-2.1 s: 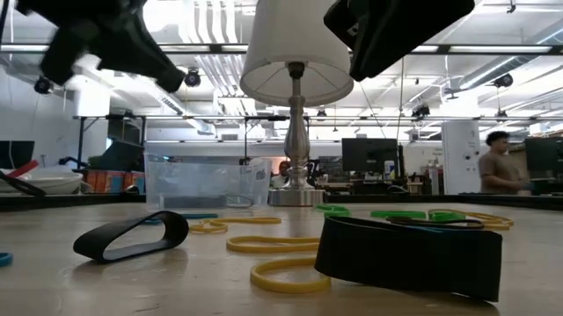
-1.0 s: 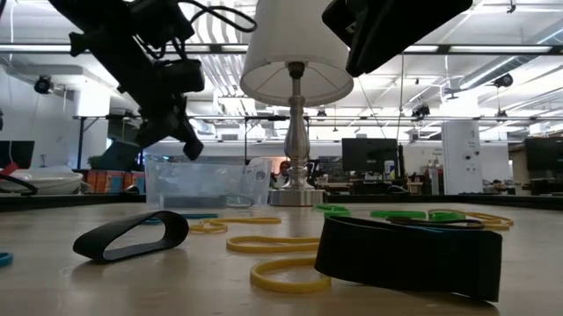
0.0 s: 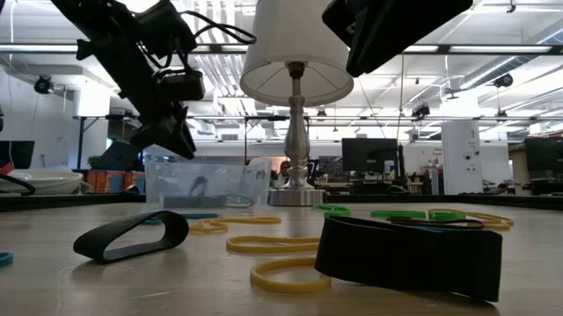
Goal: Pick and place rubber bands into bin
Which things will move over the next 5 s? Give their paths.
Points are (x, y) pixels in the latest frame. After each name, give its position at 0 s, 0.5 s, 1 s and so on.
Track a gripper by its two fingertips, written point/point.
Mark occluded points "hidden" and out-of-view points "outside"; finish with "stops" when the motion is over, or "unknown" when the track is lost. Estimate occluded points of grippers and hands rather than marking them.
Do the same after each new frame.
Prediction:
green rubber band: (336, 212) (336, 212) (336, 212) (336, 212) (336, 212) (336, 212) (334, 212) (328, 205) (279, 138) (243, 102) (233, 141)
robot's left gripper: (192, 148)/(191, 153) (193, 124)/(192, 129) (162, 70)/(154, 71) (110, 12)/(89, 8) (111, 8)/(90, 3) (111, 9)/(90, 4) (111, 10)/(90, 5) (111, 10)/(90, 5) (111, 10)/(90, 5) stops
robot's right gripper: (363, 70)/(354, 73) (339, 104)/(335, 103) (330, 142)/(328, 141) (343, 189)/(341, 187) (334, 196)/(333, 195) (334, 218)/(333, 217) (341, 223)/(341, 223) (317, 199)/(317, 199) (263, 126)/(263, 126) (232, 88)/(232, 88) (219, 131)/(219, 131)

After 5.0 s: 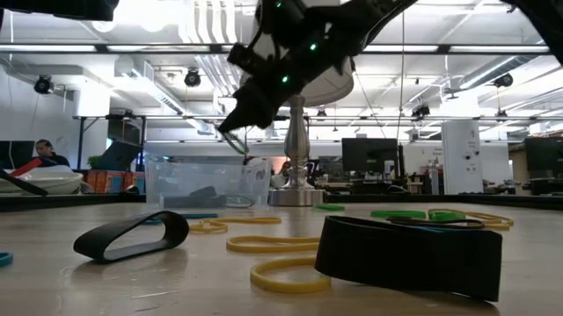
green rubber band: (233, 141) (237, 164) (227, 186) (223, 195) stops
wide black rubber band: (131, 237) (131, 237) (131, 237) (131, 237) (131, 237) (131, 237) (131, 237) (137, 234) (141, 233) (139, 233) (188, 206)
robot's left gripper: (110, 14)/(89, 9) (110, 15)/(89, 11) (110, 18)/(89, 13) (112, 64)/(91, 66) (130, 118)/(107, 125) (140, 206)/(114, 223) (164, 204)/(138, 223) (162, 202)/(133, 221) (173, 204)/(145, 222) (185, 212)/(159, 228) (191, 210)/(189, 212)
robot's right gripper: (219, 131)/(219, 131) (225, 156)/(225, 156) (220, 149)/(223, 147) (249, 94)/(247, 95) (310, 82)/(304, 86) (335, 48)/(327, 53) (354, 31)/(344, 37) stops

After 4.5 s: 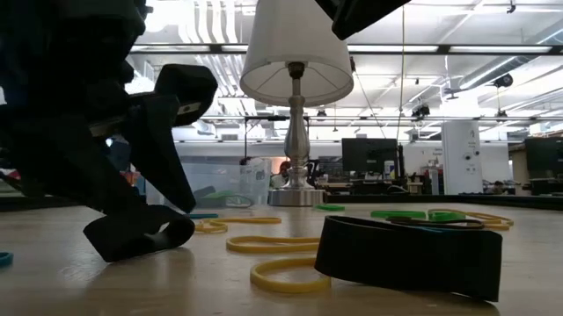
wide black rubber band: (139, 233) (188, 206) (218, 149) (213, 110) (211, 145) (214, 169) (214, 180) (205, 192) (201, 197) stops
robot's left gripper: (185, 212)/(159, 228) (191, 210)/(189, 212) (224, 132)/(224, 132) (203, 84)/(203, 84) (201, 138)/(201, 138) (209, 161)/(209, 161) (209, 158)/(209, 163) (208, 154)/(207, 160) (194, 101)/(192, 103) (144, 47)/(130, 44) (144, 38)/(130, 35)
robot's right gripper: (352, 29)/(342, 34) (352, 29)/(343, 35) (353, 31)/(343, 37) (354, 33)/(344, 39) (355, 34)/(345, 40) (356, 37)/(346, 43) (356, 37)/(346, 43) (356, 38)/(346, 43) (394, 111)/(384, 114) (372, 168)/(370, 166) (380, 209)/(380, 208)

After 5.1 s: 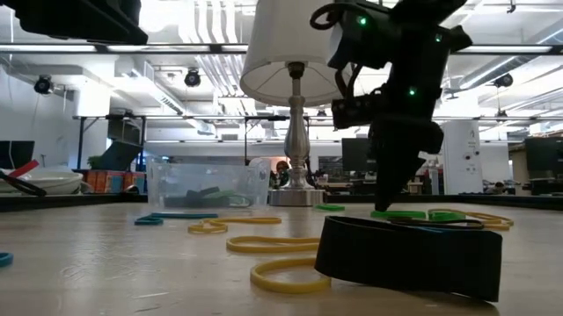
green rubber band: (398, 214) (399, 214) (401, 214) (406, 214) (406, 213) (405, 213) (404, 214) (404, 214) (372, 186) (318, 140) (271, 106)
robot's right gripper: (380, 211)/(380, 209) (376, 217)/(377, 216) (377, 217)/(378, 216) (385, 217)/(386, 217) (382, 212)/(383, 211) (398, 214)/(399, 213) (389, 215)/(391, 214) (396, 220)/(397, 219) (378, 202)/(378, 202) (329, 143)/(329, 143) (257, 85)/(257, 85)

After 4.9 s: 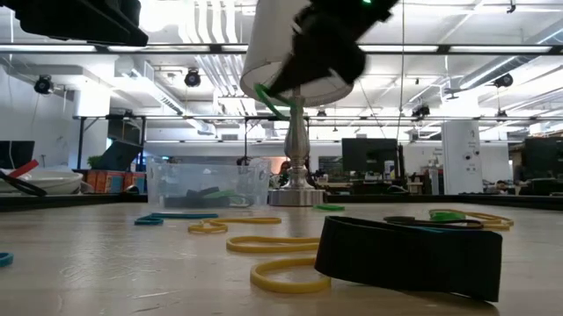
green rubber band: (275, 103) (255, 121) (239, 140) (236, 160) (211, 182) (196, 192) stops
robot's left gripper: (144, 40)/(130, 37) (144, 42)/(130, 39) (144, 43)/(129, 40) (143, 43)/(129, 40) (143, 43)/(129, 40) (142, 46)/(128, 44) (122, 69)/(104, 66) (125, 154)/(103, 161) (152, 194)/(136, 202) (151, 202)/(135, 209) (154, 214)/(137, 221)
robot's right gripper: (268, 93)/(268, 93) (233, 92)/(233, 92) (225, 131)/(225, 131) (217, 145)/(217, 145) (210, 152)/(212, 151) (209, 147)/(217, 141) (270, 104)/(270, 101) (333, 66)/(326, 67) (341, 60)/(335, 61) stops

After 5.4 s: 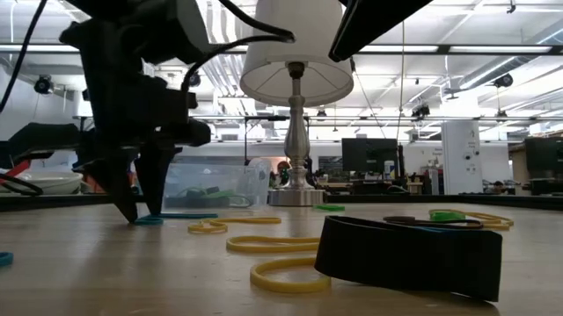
long blue rubber band: (173, 218) (172, 218) (168, 215) (165, 190) (174, 124) (190, 115) (196, 144) (202, 173) (207, 195) stops
robot's left gripper: (155, 218)/(138, 223) (149, 222)/(133, 225) (138, 223)/(138, 224) (149, 172)/(149, 172) (187, 104)/(187, 104) (198, 91)/(198, 91) (203, 112)/(203, 112) (197, 135)/(197, 135) (201, 139)/(198, 144) (201, 112)/(198, 117) (182, 110)/(173, 110)
robot's right gripper: (339, 58)/(335, 60) (339, 58)/(335, 60) (339, 58)/(335, 60) (340, 58)/(336, 60) (340, 59)/(336, 60) (340, 59)/(336, 60) (340, 59)/(336, 60) (340, 59)/(336, 60) (340, 59)/(336, 61) (343, 66)/(340, 67) (365, 112)/(362, 112)

